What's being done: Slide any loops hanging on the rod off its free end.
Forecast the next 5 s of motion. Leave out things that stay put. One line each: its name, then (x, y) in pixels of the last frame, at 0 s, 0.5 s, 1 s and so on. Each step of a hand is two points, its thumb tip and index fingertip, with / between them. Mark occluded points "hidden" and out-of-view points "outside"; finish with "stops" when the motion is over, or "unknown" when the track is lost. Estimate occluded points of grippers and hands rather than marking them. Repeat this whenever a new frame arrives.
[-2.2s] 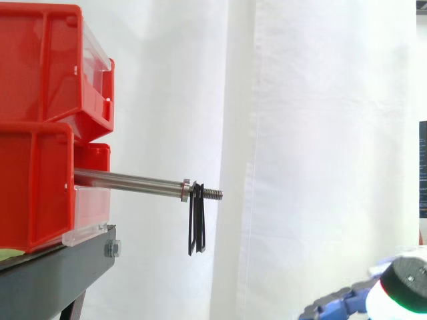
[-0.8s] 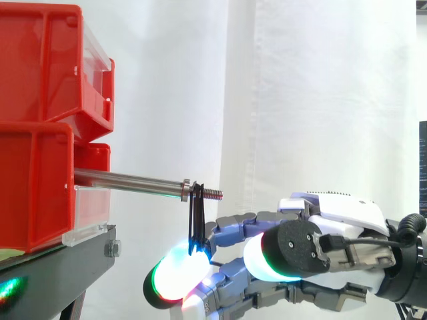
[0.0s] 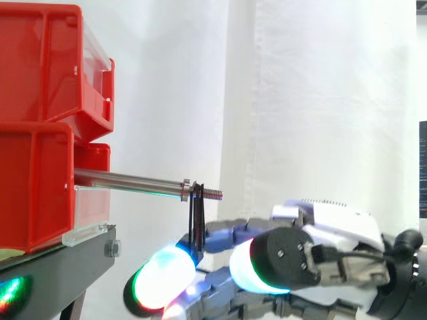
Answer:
robot hand with glowing fingertips: (239, 269)/(161, 281) (207, 242)/(139, 271) (203, 248)/(141, 274) (230, 261)/(159, 291) (234, 235)/(166, 268) (216, 233)/(156, 268) (206, 229)/(150, 264) (200, 224)/(148, 255) (197, 223)/(148, 247) (213, 217)/(151, 241) (207, 228)/(161, 241)

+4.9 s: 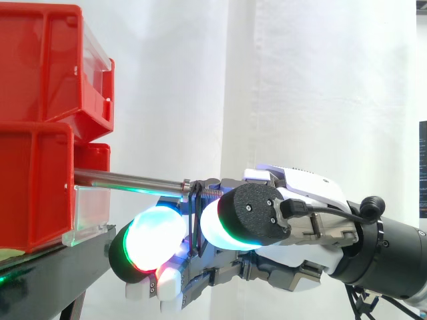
black rubber bands: (198, 218) (198, 218) (200, 219) (200, 219) (201, 219) (201, 220) (205, 226) (215, 234) (243, 240) (272, 224) (288, 236)
robot hand with glowing fingertips: (208, 227)/(158, 241) (202, 235)/(175, 238) (204, 235)/(179, 237) (203, 234)/(179, 236) (203, 234)/(178, 236) (203, 238)/(179, 239) (206, 253)/(181, 257) (218, 256)/(192, 263) (253, 245)/(228, 254) (286, 233)/(260, 245) (301, 245)/(274, 256)

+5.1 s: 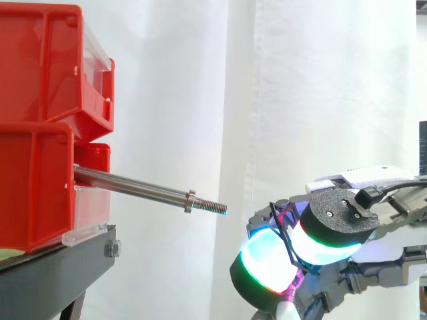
black rubber bands: (292, 239) (301, 233) (320, 251) (334, 255) (370, 285) (404, 282) (414, 287) (417, 290) (416, 286) (414, 282) (413, 279)
robot hand with glowing fingertips: (304, 247)/(276, 259) (314, 231)/(287, 249) (334, 240)/(302, 255) (353, 254)/(313, 261) (387, 281)/(353, 292) (415, 278)/(389, 291) (415, 275)/(400, 291) (422, 280)/(402, 294) (424, 278)/(402, 293) (426, 277)/(403, 293) (423, 274)/(403, 292)

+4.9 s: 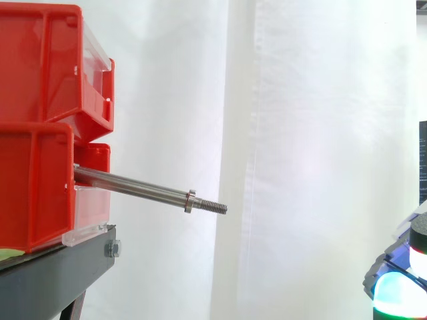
black rubber bands: (413, 279) (414, 281) (418, 281) hidden hidden hidden hidden (426, 228) (425, 226) stops
robot hand with glowing fingertips: (426, 275)/(403, 292) (418, 272)/(405, 291) (423, 268)/(417, 284) (426, 251)/(426, 266) (426, 235)/(426, 250) (426, 227)/(426, 243) (426, 222)/(426, 240) (426, 217)/(426, 237) (422, 216)/(426, 238) stops

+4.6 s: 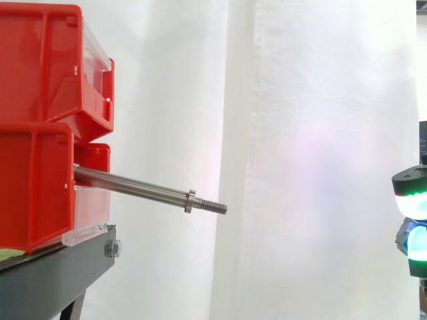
black rubber bands: (424, 224) (425, 224) (425, 225) hidden hidden hidden hidden (426, 222) (425, 223) hidden (426, 211)
robot hand with glowing fingertips: (417, 213)/(426, 239) (421, 214)/(426, 239) (424, 216)/(426, 239) (426, 218)/(426, 239) (426, 221)/(426, 240) (426, 221)/(426, 239) (426, 216)/(426, 237) (426, 218)/(426, 237) (426, 218)/(426, 238) (426, 217)/(426, 238) (426, 210)/(426, 228)

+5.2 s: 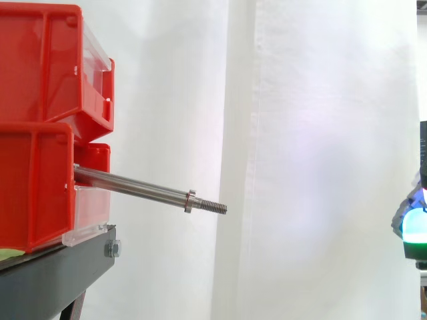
robot hand with glowing fingertips: (426, 205)/(426, 221) (426, 199)/(426, 218) (426, 195)/(426, 217) (426, 195)/(426, 217) (426, 194)/(426, 217) (426, 192)/(426, 217) (426, 191)/(426, 217) (426, 194)/(426, 218) outside outside outside

